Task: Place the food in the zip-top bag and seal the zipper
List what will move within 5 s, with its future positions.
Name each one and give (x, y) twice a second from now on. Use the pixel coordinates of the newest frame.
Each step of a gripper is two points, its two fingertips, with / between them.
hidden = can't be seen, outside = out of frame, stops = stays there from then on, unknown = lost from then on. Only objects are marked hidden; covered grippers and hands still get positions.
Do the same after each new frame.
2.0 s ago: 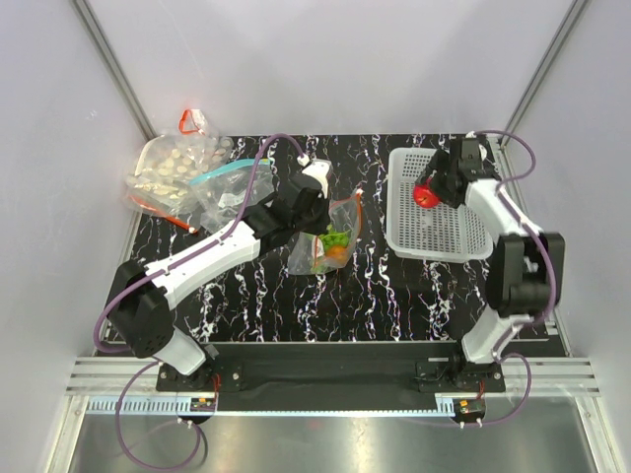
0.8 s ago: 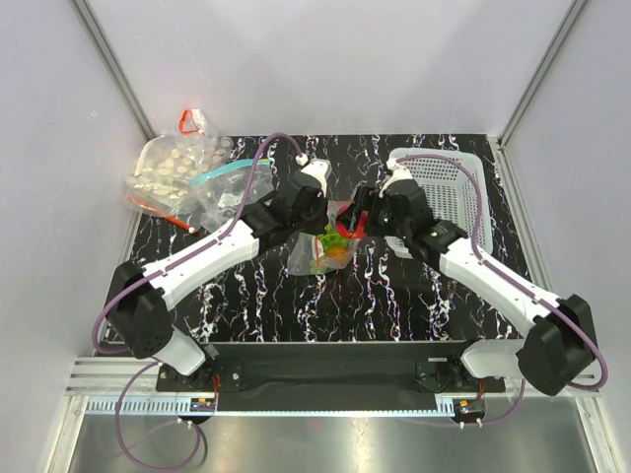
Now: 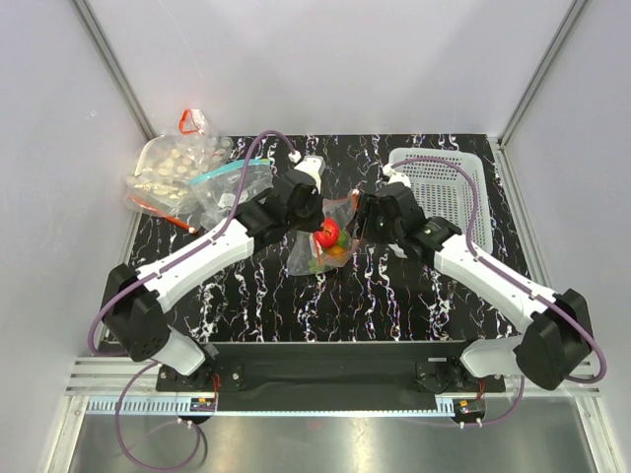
red apple: (326, 233) (322, 233) (311, 249) (316, 246) (317, 250) (320, 255) (319, 259) (317, 263) (317, 263) (317, 269) (304, 272)
clear bag with orange zipper: (324, 236) (323, 235) (321, 241) (326, 242) (325, 246) (326, 252) (328, 254) (328, 256) (328, 254) (328, 261) (314, 269)
small orange fruit: (335, 249) (331, 249) (317, 272) (324, 271) (322, 276) (324, 280) (324, 281) (324, 281) (324, 280) (322, 289) (300, 295)
green grape bunch: (327, 248) (326, 249) (330, 260) (333, 258) (332, 260) (332, 264) (333, 265) (333, 266) (334, 267) (337, 278) (323, 285)
round green fruit: (333, 236) (330, 235) (324, 236) (331, 233) (331, 238) (334, 244) (336, 242) (338, 243) (338, 245) (339, 256) (328, 262)
robot's left gripper: (322, 217)/(322, 217) (321, 215)/(321, 215) (300, 215)/(300, 215) (311, 228)/(311, 228) (322, 228)/(322, 228) (310, 234)/(330, 240) (317, 230)/(344, 243) (329, 236)/(358, 256) (340, 246)/(340, 246) (327, 241)/(327, 241) (306, 251)/(306, 251)
robot's right gripper: (349, 228)/(369, 231) (353, 226)/(353, 226) (342, 214)/(342, 214) (350, 235)/(350, 235) (333, 234)/(338, 234) (326, 227)/(348, 229) (331, 213)/(359, 222) (327, 211)/(354, 222) (333, 205)/(359, 217) (376, 199)/(401, 198) (353, 246)/(366, 225)

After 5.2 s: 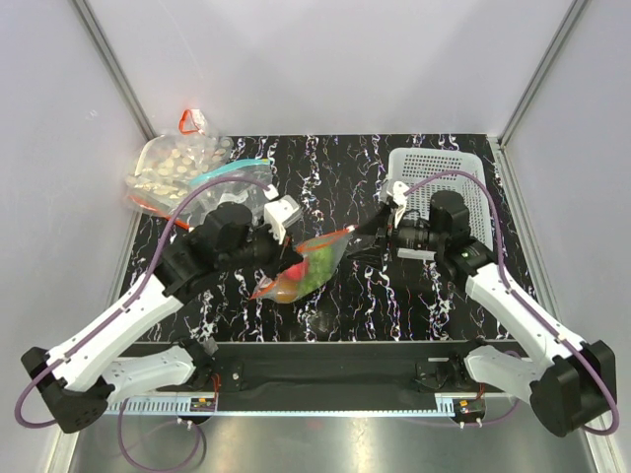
red apple: (294, 268) (301, 307) (298, 287) (312, 284) (328, 276) (325, 273) (329, 278) (329, 277) (331, 278) (341, 274) (339, 256)
clear bag with orange zipper: (305, 267) (307, 296) (306, 286) (313, 283) (326, 281) (322, 278) (327, 282) (326, 282) (329, 281) (339, 274) (346, 251)
small orange fruit: (285, 292) (289, 329) (283, 310) (293, 306) (305, 288) (305, 289) (303, 288) (304, 289) (310, 291) (323, 293) (321, 275)
green grape bunch: (310, 282) (321, 325) (315, 303) (328, 302) (333, 301) (335, 295) (333, 303) (334, 302) (339, 302) (355, 293) (354, 275)
round green fruit: (319, 258) (330, 298) (327, 278) (342, 275) (356, 289) (356, 277) (358, 292) (358, 290) (362, 287) (373, 271) (371, 250)
robot's left gripper: (303, 257)/(303, 257) (301, 276)/(301, 276) (303, 273)/(303, 273) (299, 259)/(306, 271) (325, 229)/(334, 247) (341, 238)/(344, 253) (344, 246)/(345, 251) (347, 248)/(347, 248) (346, 250)/(346, 250) (335, 245)/(335, 245) (303, 253)/(303, 253)
robot's right gripper: (347, 254)/(355, 231) (344, 250)/(345, 237) (344, 256)/(344, 239) (345, 250)/(345, 250) (344, 260)/(344, 260) (343, 259)/(343, 259) (342, 261)/(342, 261) (342, 263)/(343, 262) (343, 261)/(343, 261) (354, 239)/(354, 239) (381, 210)/(381, 210)

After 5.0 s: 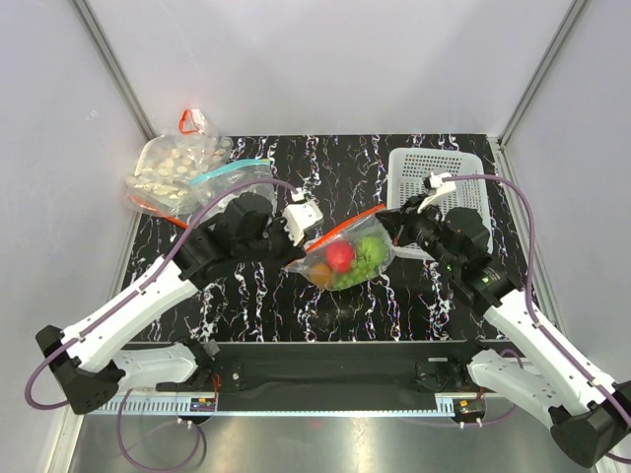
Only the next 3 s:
red apple: (339, 256) (342, 253) (351, 253) (359, 253) stops
clear bag with orange zipper: (346, 251) (348, 247) (358, 247) (367, 247) stops
small orange fruit: (320, 275) (323, 269) (330, 264) (337, 258) stops
round green fruit: (371, 250) (373, 249) (379, 257) (385, 264) stops
robot's left gripper: (304, 252)/(305, 252) (286, 248)/(286, 248) (296, 235)/(296, 235) (306, 200)/(328, 214) (253, 202)/(290, 213) (215, 250)/(250, 259) (216, 250)/(251, 259)
robot's right gripper: (379, 212)/(379, 212) (391, 208)/(391, 208) (406, 220)/(406, 220) (419, 223)/(442, 235) (455, 208)/(486, 227) (474, 232)/(506, 252) (465, 241)/(497, 259)

